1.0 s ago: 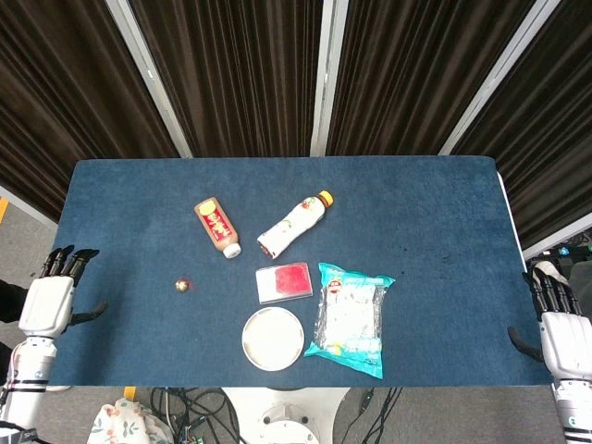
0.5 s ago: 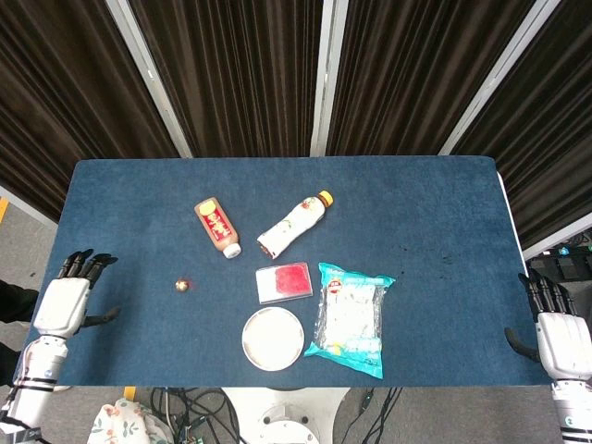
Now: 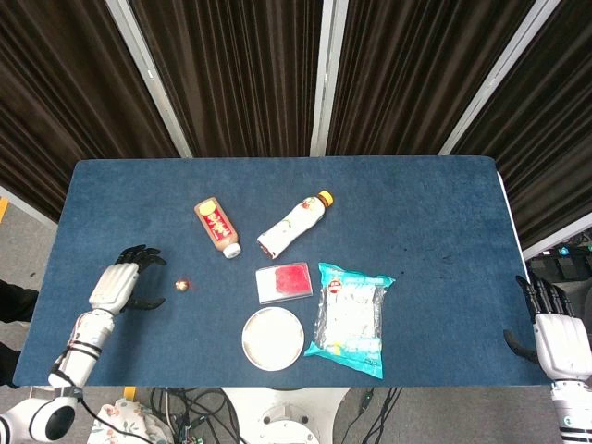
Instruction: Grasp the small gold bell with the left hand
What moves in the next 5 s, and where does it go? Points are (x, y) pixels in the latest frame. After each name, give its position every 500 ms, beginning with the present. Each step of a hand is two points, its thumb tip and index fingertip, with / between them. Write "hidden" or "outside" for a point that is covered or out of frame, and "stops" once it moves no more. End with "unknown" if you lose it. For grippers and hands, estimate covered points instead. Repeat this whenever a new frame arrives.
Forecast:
small gold bell: (182, 285) (182, 285) (182, 285) (182, 285) (182, 285) (182, 285) (182, 285) (182, 284) (173, 274) (167, 271) (172, 273)
left robot hand: (165, 299)/(166, 264) (177, 294)/(178, 268) (178, 291)/(180, 274) (180, 289)/(182, 277) (180, 288)/(181, 279) (179, 287)/(181, 280) (179, 287)/(180, 281) (179, 285)/(180, 280) (169, 277)/(170, 270) stops

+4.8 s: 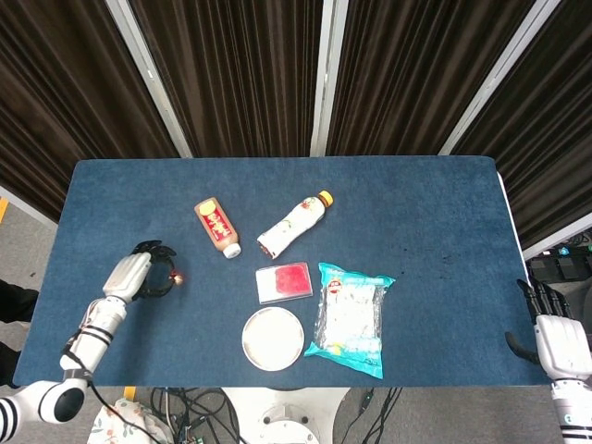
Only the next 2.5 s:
small gold bell: (177, 278) (165, 264) (177, 272) (186, 280) stops
left robot hand: (173, 280)/(172, 275) (161, 267)/(161, 261) (173, 275)/(173, 269) (183, 282)/(183, 276) (182, 283)/(187, 259) (138, 289)/(133, 240)

